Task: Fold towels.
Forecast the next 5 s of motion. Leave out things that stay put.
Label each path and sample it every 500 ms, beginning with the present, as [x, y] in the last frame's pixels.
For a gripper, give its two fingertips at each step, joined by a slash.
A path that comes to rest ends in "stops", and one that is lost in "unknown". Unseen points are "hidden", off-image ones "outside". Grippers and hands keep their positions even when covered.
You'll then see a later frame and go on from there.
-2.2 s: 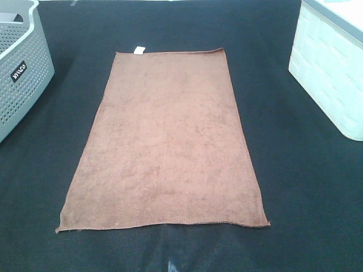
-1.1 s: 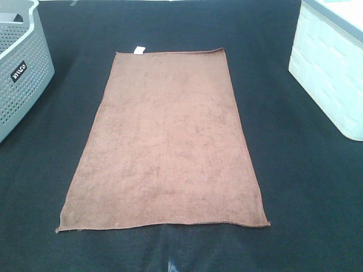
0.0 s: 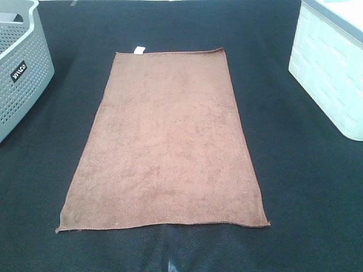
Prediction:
left gripper: outside outside outside outside outside outside [74, 180]/[43, 204] [82, 183]/[58, 202] [95, 189]/[82, 200] [103, 195]/[99, 200] [88, 204]/[85, 209]
right gripper: outside outside outside outside outside outside [269, 194]/[304, 209] [261, 196]/[289, 208] [249, 199]/[264, 207] [241, 202]/[245, 207] [250, 206]/[254, 211]

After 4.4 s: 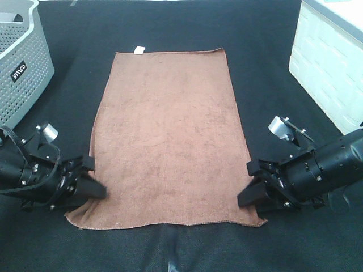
brown towel: [168, 147] [166, 151] [163, 160] [163, 146] [163, 132] [162, 117] [163, 102] stops
left gripper: [106, 193]/[102, 198] [91, 202]/[88, 207] [76, 215]/[73, 220] [82, 180]/[78, 184] [87, 145]/[83, 148] [95, 108]/[91, 111] [107, 68]/[103, 71] [114, 56]/[107, 62] [119, 54]/[108, 63] [121, 59]/[105, 70] [120, 69]/[99, 81]
right gripper: [239, 201]/[243, 206] [248, 205]/[252, 210] [256, 213]/[260, 219] [249, 171]/[253, 176] [241, 130]/[245, 134] [233, 93]/[237, 96] [224, 64]/[228, 67] [220, 58]/[227, 62] [219, 60]/[230, 65] [218, 66]/[234, 72] [219, 73]/[239, 81]

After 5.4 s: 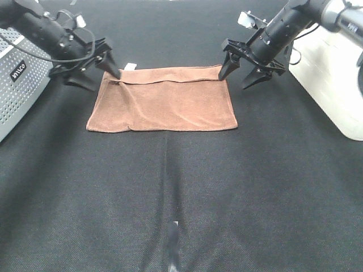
brown towel: [163, 100] [163, 100] [163, 100] [163, 100] [163, 100] [163, 100] [163, 113] [162, 139] [162, 122] [158, 113] [160, 116]
left gripper: [120, 77]/[95, 90] [105, 98]/[77, 111] [103, 107]/[74, 120] [114, 112]/[86, 126] [114, 115]/[92, 126] [107, 124]/[104, 126] [95, 135]/[91, 138] [78, 166]/[74, 170] [87, 121]/[84, 124] [90, 98]/[85, 101] [103, 102]/[83, 112]
right gripper: [220, 79]/[243, 88] [228, 98]/[252, 107] [226, 113]/[251, 122] [222, 111]/[246, 120] [221, 114]/[240, 121] [219, 121]/[222, 122] [231, 133]/[234, 134] [240, 164]/[244, 166] [230, 121]/[234, 123] [222, 99]/[226, 100] [222, 106]/[236, 105]

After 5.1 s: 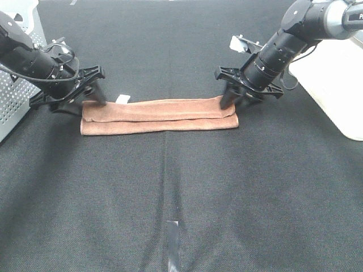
brown towel: [160, 116] [160, 116] [160, 116] [152, 114] [138, 112] [142, 110] [159, 110] [168, 110] [170, 110] stops
left gripper: [105, 103]/[83, 114] [111, 104]/[75, 121] [111, 112]/[75, 128] [101, 107]/[78, 118] [83, 101]/[74, 106] [104, 95]/[100, 97] [151, 89]/[147, 92] [162, 72]/[153, 78] [149, 48]/[133, 58] [136, 24]/[113, 38] [137, 26]/[112, 40]
right gripper: [222, 107]/[237, 106] [212, 105]/[246, 113] [213, 106]/[248, 113] [213, 106]/[248, 113] [214, 106]/[248, 113] [214, 107]/[249, 115] [214, 110]/[249, 118] [200, 98]/[234, 109] [175, 76]/[208, 92] [151, 55]/[183, 76] [138, 77]/[166, 104]

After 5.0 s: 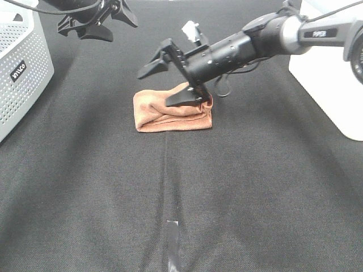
left gripper: [137, 26]/[112, 40] [136, 27]/[112, 41] [133, 39]/[109, 50] [102, 24]/[73, 31] outside outside outside outside outside outside outside
right gripper: [138, 77]/[166, 104] [168, 87]/[196, 110] [192, 80]/[219, 99] [220, 45]/[257, 55] [264, 30]/[312, 35] outside outside outside outside outside outside

